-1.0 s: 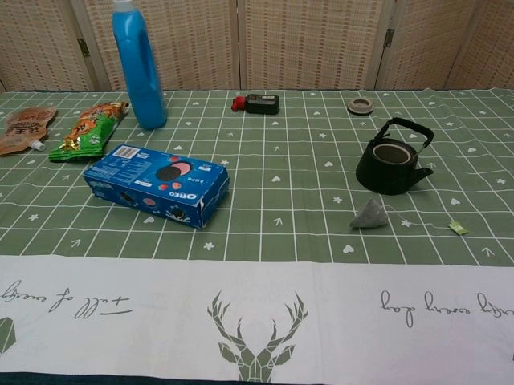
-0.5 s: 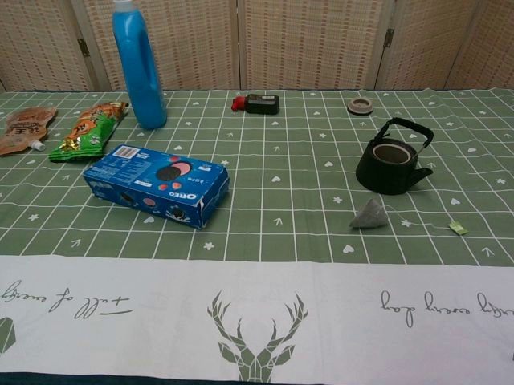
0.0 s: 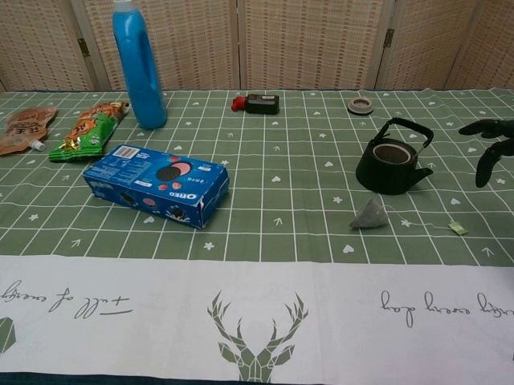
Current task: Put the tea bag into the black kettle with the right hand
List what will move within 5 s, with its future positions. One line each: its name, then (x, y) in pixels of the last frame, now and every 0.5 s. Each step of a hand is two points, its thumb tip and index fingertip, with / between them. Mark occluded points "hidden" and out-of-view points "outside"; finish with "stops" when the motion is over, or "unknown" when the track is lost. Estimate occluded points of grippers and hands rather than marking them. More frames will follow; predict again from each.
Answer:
pyramid tea bag: (371, 216) (371, 216) (371, 216) (371, 216) (371, 216) (371, 216) (371, 216) (371, 216) (371, 216) (394, 204) (420, 171)
right robot hand: (512, 201)/(480, 184) (481, 216)/(459, 201) (473, 228)/(442, 206) (465, 235)/(436, 213) (473, 239)/(446, 215) (469, 239)/(446, 218) (467, 240)/(447, 222) (467, 239)/(454, 225) (470, 217)/(460, 204) (461, 138)/(453, 124) (444, 57)/(436, 48)

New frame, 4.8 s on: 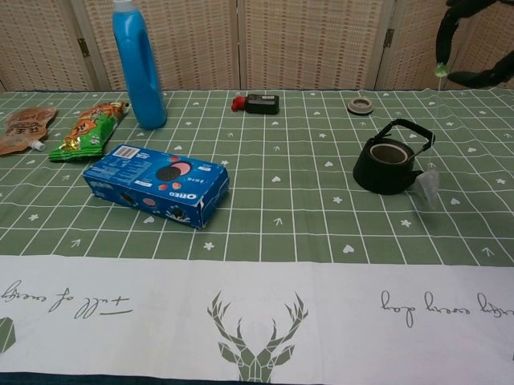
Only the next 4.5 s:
pyramid tea bag: (427, 186) (410, 148) (381, 128) (377, 133) (413, 135) (400, 140) (385, 150) (388, 157) stops
right robot hand: (450, 76)/(442, 63) (435, 29)/(427, 24) (423, 4)/(417, 0) (419, 19)/(416, 9) (420, 33)/(416, 23) (418, 38)/(414, 28) (428, 65)/(423, 54) (456, 117)/(448, 105) (465, 153)/(456, 141) (498, 185)/(451, 130)

